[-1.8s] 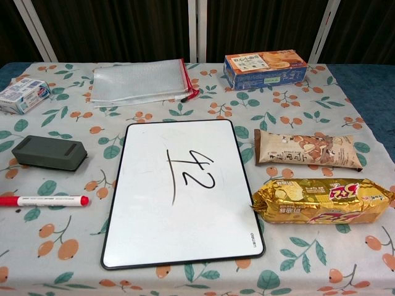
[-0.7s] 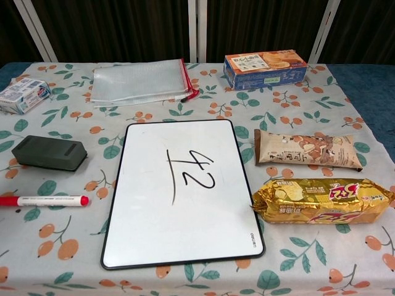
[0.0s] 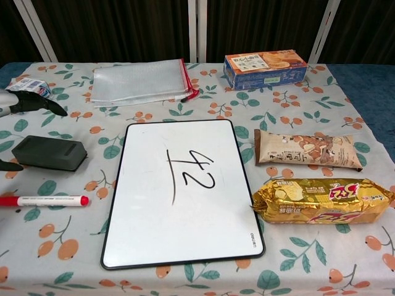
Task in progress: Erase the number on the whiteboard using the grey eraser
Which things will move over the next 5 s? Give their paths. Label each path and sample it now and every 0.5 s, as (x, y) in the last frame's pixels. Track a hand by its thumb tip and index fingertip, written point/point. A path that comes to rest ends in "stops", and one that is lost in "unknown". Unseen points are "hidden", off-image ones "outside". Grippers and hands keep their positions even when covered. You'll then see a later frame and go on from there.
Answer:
grey eraser: (49, 153) (49, 153) (49, 153) (48, 154) (49, 149) (66, 142) (109, 158) (155, 183) (169, 182) (170, 162) (167, 136)
five-fingered robot hand: (23, 168)/(67, 115) (41, 162)/(73, 133) (41, 164)/(67, 138) (40, 165)/(62, 141) (42, 159)/(62, 137) (58, 154)/(77, 129) (98, 170)/(121, 144) (143, 195)/(169, 168) (160, 193)/(183, 167) (162, 173)/(182, 149) (161, 147)/(176, 125)

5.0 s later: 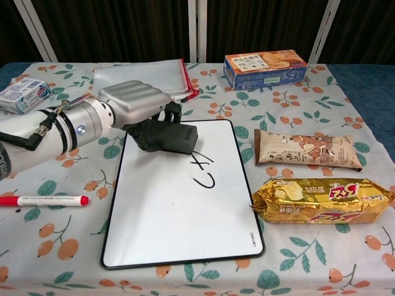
grey eraser: (167, 136) (177, 139) (186, 148) (191, 169) (192, 188) (195, 174) (190, 149) (156, 115) (110, 86) (60, 125) (55, 144)
five-fingered robot hand: (161, 147)/(176, 125) (172, 150)/(186, 127) (180, 158)/(195, 135) (182, 180)/(201, 155) (182, 201)/(203, 174) (185, 186)/(205, 160) (183, 160)/(199, 137) (153, 126)/(166, 103) (108, 99)/(119, 71) (56, 138)/(69, 112) (49, 157)/(66, 133)

